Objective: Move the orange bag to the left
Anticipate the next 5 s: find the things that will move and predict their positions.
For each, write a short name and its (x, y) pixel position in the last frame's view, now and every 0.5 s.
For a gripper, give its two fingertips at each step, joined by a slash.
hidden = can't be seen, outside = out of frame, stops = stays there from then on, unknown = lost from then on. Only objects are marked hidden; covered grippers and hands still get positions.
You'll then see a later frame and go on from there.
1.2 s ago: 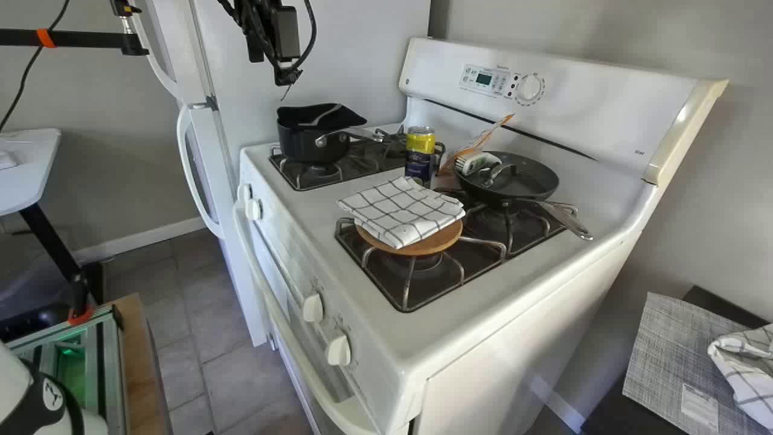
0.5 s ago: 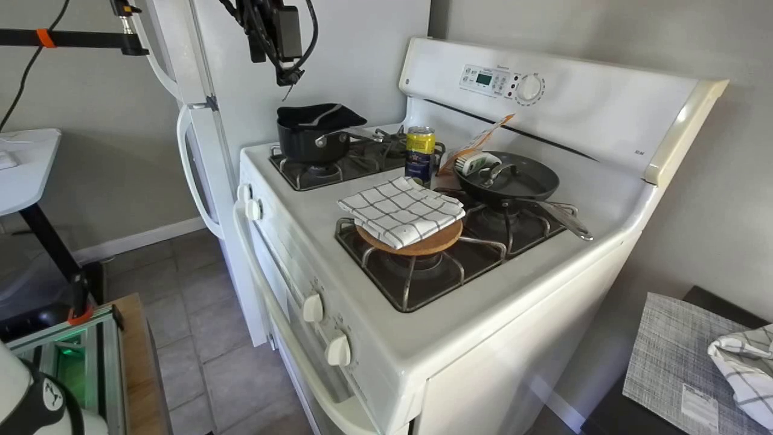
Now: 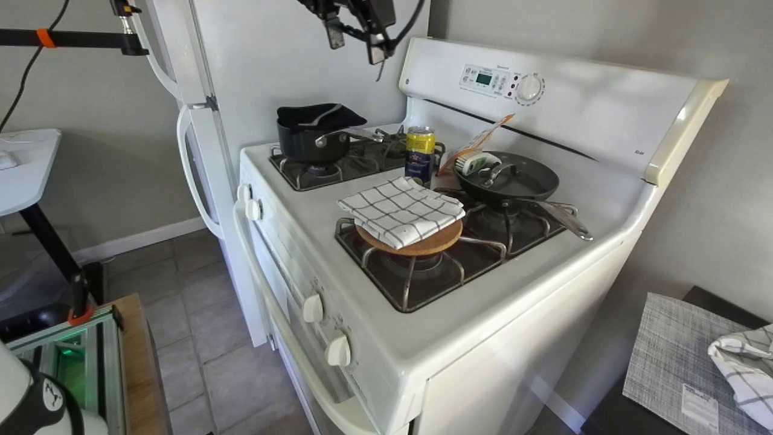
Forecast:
orange and white bag: (467, 150) (467, 150) (467, 150) (467, 150) (467, 150) (467, 150) (466, 150) (457, 145) (433, 116) (409, 87) (396, 72)
black robot gripper: (337, 47)/(376, 63) (400, 18)/(440, 40) (446, 6)/(485, 34) (458, 54)/(506, 80) (475, 93)/(517, 115) (475, 102)/(513, 128) (473, 112)/(501, 133) (473, 112)/(483, 120) (448, 78)/(456, 83) (423, 43)/(429, 47) (406, 25)/(411, 27)

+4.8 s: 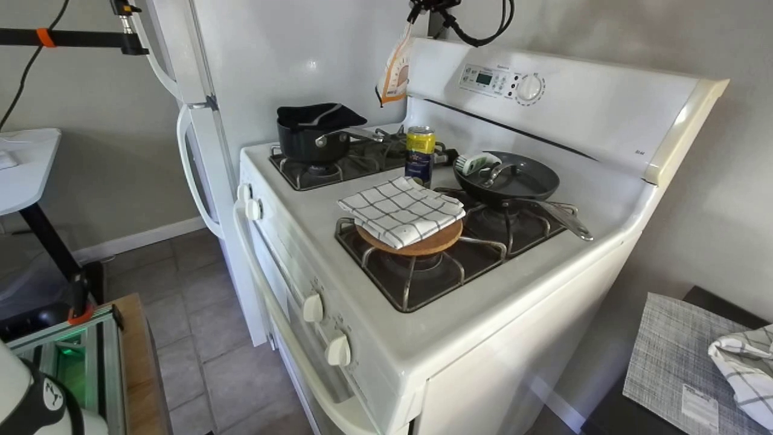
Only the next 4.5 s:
orange and white bag: (395, 70) (396, 76) (398, 82) (402, 83) (403, 90) (399, 95) (395, 99) (393, 103) (396, 105) (399, 106)
black robot gripper: (408, 23)/(413, 25) (402, 28)/(407, 30) (396, 34)/(401, 34) (399, 40)/(403, 40) (397, 51)/(402, 51) (393, 59)/(398, 59) (389, 65)/(394, 65) (385, 69)/(390, 69) outside outside

